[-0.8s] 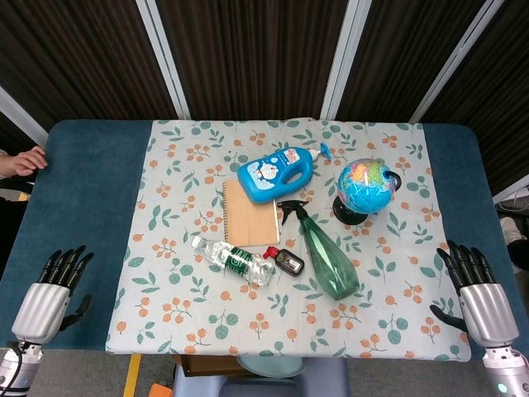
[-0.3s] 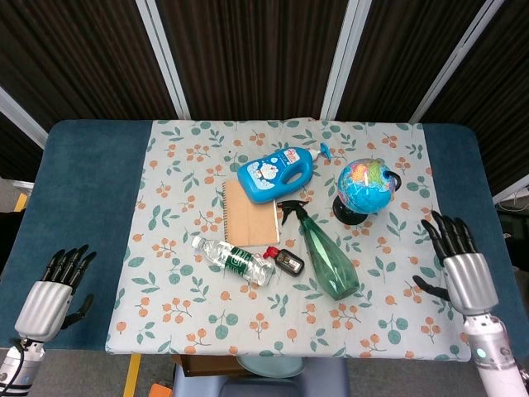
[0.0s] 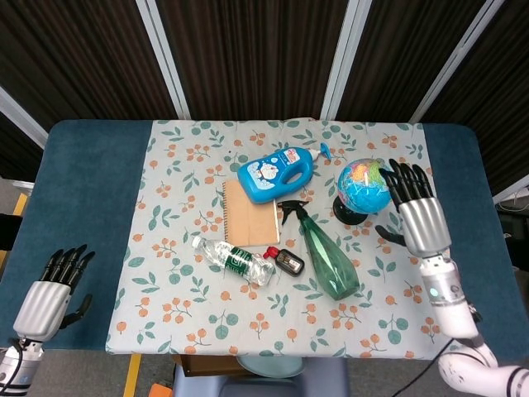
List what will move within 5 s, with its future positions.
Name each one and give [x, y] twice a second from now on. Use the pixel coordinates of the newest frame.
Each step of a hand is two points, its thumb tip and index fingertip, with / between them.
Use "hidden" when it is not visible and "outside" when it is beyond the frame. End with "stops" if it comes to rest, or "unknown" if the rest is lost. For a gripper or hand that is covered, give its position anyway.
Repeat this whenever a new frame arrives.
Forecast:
left robot hand: [89, 294]/[94, 252] [86, 293]/[89, 251] [86, 293]/[89, 251] [87, 293]/[91, 251] [82, 289]/[85, 246] [86, 291]/[89, 249] [89, 293]/[93, 251] [86, 293]/[90, 251] [85, 293]/[89, 251] stops
right robot hand: [375, 227]/[379, 169] [362, 208]/[365, 150] [365, 199]/[368, 142] [382, 199]/[386, 143] [388, 192]/[390, 142] [395, 209]/[393, 156] [383, 214]/[379, 157] [361, 201]/[359, 144] [367, 197]/[367, 140] [378, 197]/[379, 143] [384, 197]/[384, 143]

